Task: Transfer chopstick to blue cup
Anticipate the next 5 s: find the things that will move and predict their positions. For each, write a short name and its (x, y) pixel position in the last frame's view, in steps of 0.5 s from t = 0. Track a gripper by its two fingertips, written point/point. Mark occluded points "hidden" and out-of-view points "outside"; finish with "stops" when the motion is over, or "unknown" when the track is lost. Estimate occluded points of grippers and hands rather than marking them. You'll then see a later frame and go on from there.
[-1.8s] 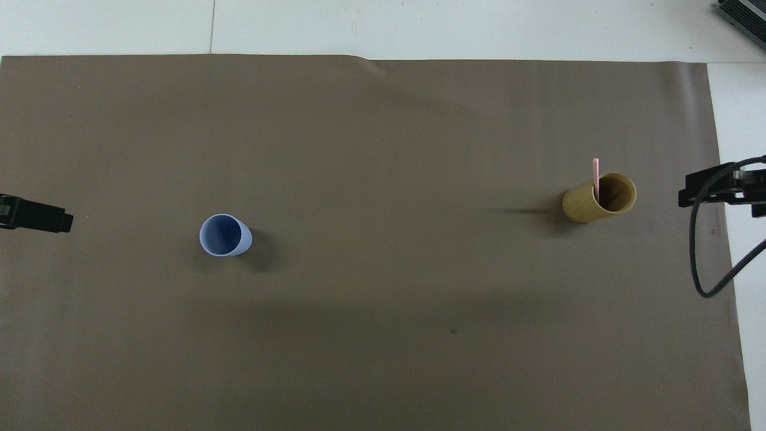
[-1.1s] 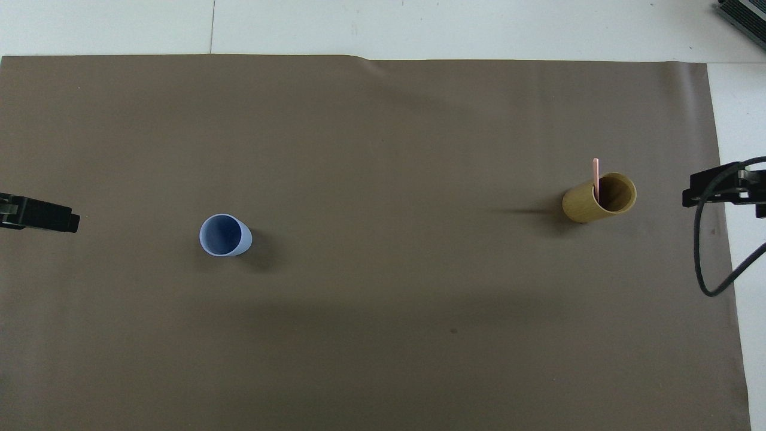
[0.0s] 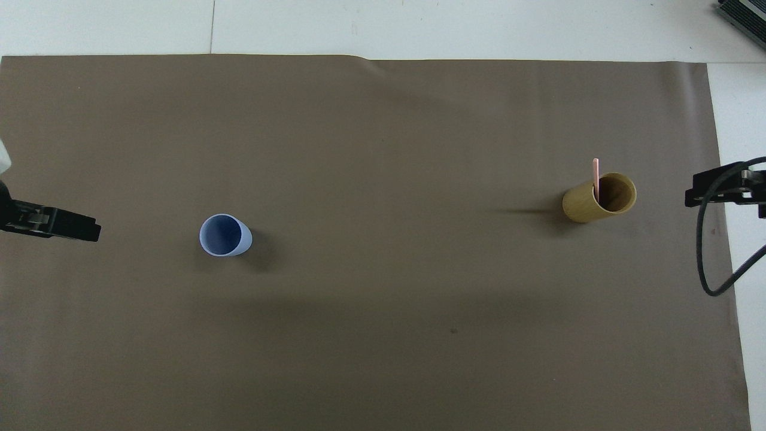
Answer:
blue cup: (225, 236) (225, 236) (225, 236) (225, 236) (225, 236) (229, 242) (229, 246) (257, 243) (333, 247) (384, 257) (394, 260)
robot's left gripper: (89, 231)/(22, 222) (141, 223)/(81, 223) (188, 226)/(136, 230) (218, 243)/(171, 248) (226, 243)/(181, 248) (221, 246)/(204, 247) (211, 242)/(208, 242) (225, 240)/(222, 239) (312, 243)/(309, 242) (365, 256)/(362, 256) (373, 257)/(370, 257)

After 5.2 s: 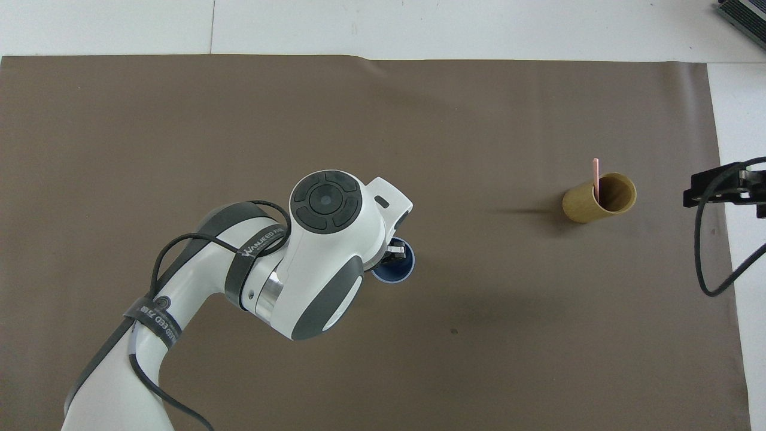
robot's left gripper: (371, 260)/(368, 260) (370, 262)/(368, 262) (371, 266)/(369, 266) (374, 262)/(371, 262) (390, 252)/(352, 260) (349, 209)/(302, 225) (256, 213)/(203, 222) (134, 227)/(72, 227) (35, 247)/outside (52, 242)/outside (58, 241)/outside
robot's right gripper: (759, 209)/(690, 199) (759, 209)/(690, 199) (759, 209)/(690, 199) (759, 209)/(690, 199) (759, 209)/(690, 199) (759, 210)/(690, 199) (762, 207)/(693, 196) (757, 205)/(689, 195) (719, 179)/(656, 171) (636, 155)/(583, 155) (612, 161)/(572, 164)

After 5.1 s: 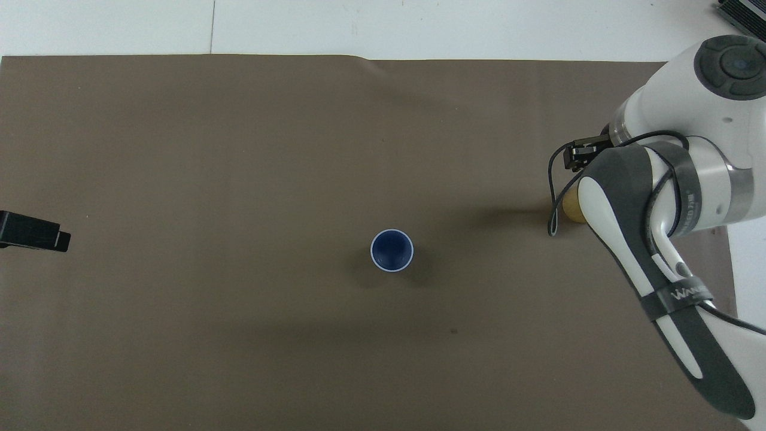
pink chopstick: hidden hidden hidden (612, 184) (549, 197) (472, 211) (414, 225) (393, 227) stops
robot's left gripper: (57, 240)/outside (43, 239)/outside stops
robot's right gripper: (614, 161)/(574, 165) (601, 161)/(588, 164) (633, 147)/(626, 148) (658, 158)/(651, 158) (563, 166)/(557, 165) (488, 190)/(482, 189) (421, 206)/(415, 207) (403, 208)/(397, 208) (409, 213)/(396, 215) (420, 206)/(393, 209) (505, 189)/(447, 185)

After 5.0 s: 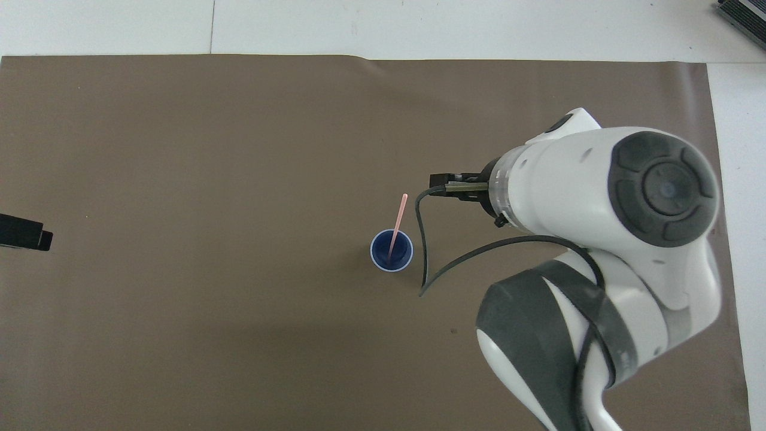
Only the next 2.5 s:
robot's right gripper: (503, 189)/(445, 185) (639, 193)/(574, 183) (703, 206)/(632, 195) (719, 211)/(649, 208) (731, 219)/(663, 217) (720, 215)/(652, 214)

